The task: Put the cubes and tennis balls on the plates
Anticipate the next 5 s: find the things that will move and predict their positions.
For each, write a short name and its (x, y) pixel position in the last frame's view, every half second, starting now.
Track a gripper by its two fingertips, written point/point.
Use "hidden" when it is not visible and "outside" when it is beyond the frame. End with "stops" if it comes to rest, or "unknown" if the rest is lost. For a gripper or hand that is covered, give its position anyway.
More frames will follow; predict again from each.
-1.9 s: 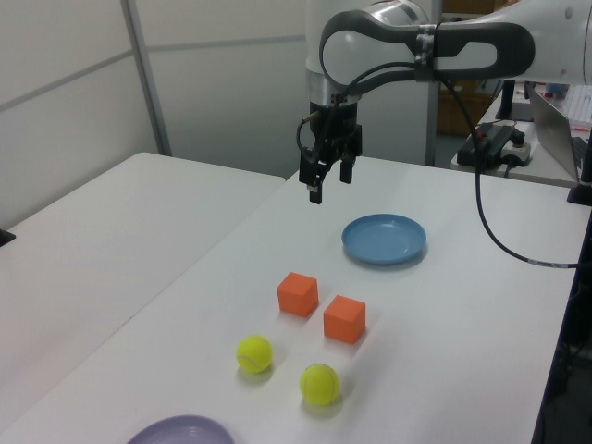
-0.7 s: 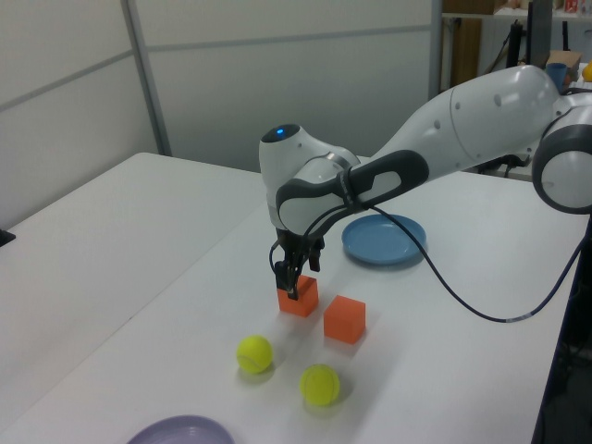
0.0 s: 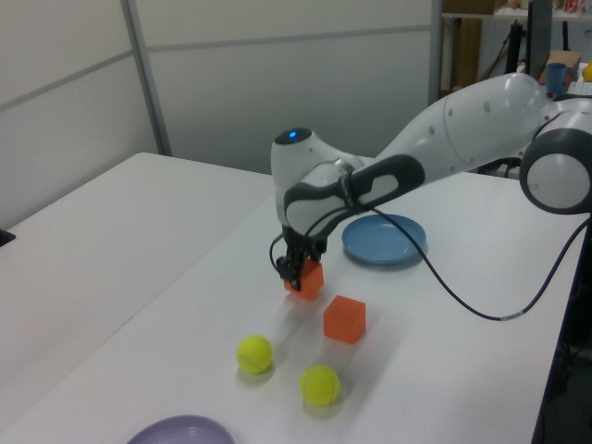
orange cube: (303, 278) (359, 216) (389, 228) stops
orange cube: (344, 319) (344, 319) (344, 319) (344, 319) (344, 319) (345, 319) (348, 295) (364, 210) (389, 201) (389, 209) (390, 210)
gripper: (314, 276)/(298, 292) (370, 214)/(353, 226) (400, 223)/(382, 235) (394, 191)/(369, 206) (336, 263)/(313, 284) (359, 295)/(339, 323) (364, 312)/(350, 332) (380, 196)/(364, 209) (403, 208)/(387, 219) (404, 211)/(387, 221) (409, 194)/(383, 208)

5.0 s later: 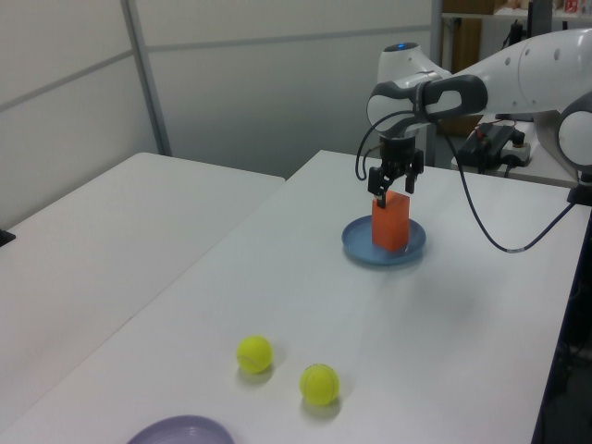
yellow tennis ball: (254, 354) (254, 354) (254, 354) (254, 354) (263, 347) (265, 344) (226, 353) (203, 420) (195, 442) stops
gripper: (409, 194)/(383, 208) (394, 165)/(367, 179) (295, 261)/(270, 282) (272, 328)/(246, 357) (271, 330)/(248, 358) (270, 331)/(255, 354) (237, 335)/(220, 359) (199, 422)/outside (194, 413)/outside (256, 331)/(227, 373) (322, 342)/(300, 380)

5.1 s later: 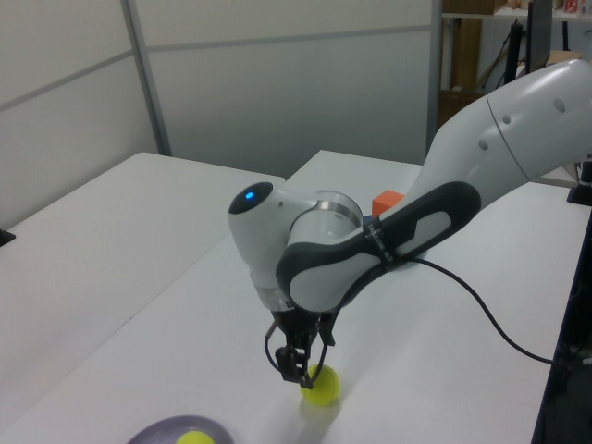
yellow tennis ball: (320, 385) (320, 384) (319, 380) (320, 376) (276, 342) (202, 396) (184, 421) (164, 432) (172, 430) stops
gripper: (328, 347)/(307, 386) (341, 358)/(323, 399) (337, 358)/(321, 400) (323, 363)/(313, 395) (290, 328)/(278, 356) (203, 379)/(188, 411) (190, 405)/(174, 439) (193, 355)/(163, 397) (266, 268)/(234, 303) (332, 196)/(299, 220) (349, 188)/(317, 209)

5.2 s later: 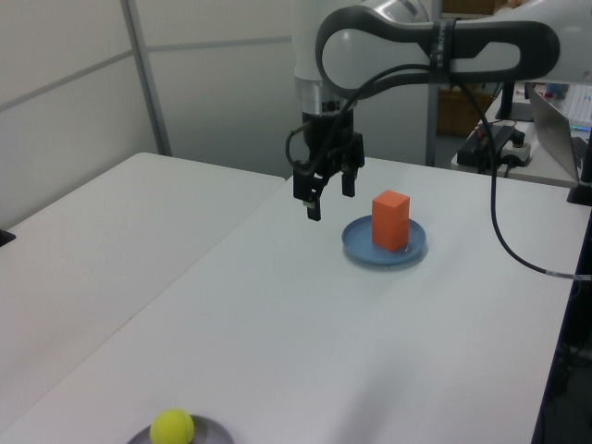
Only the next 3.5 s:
gripper: (347, 197)/(315, 219) (345, 193)/(313, 214) (347, 189)/(315, 210) stops

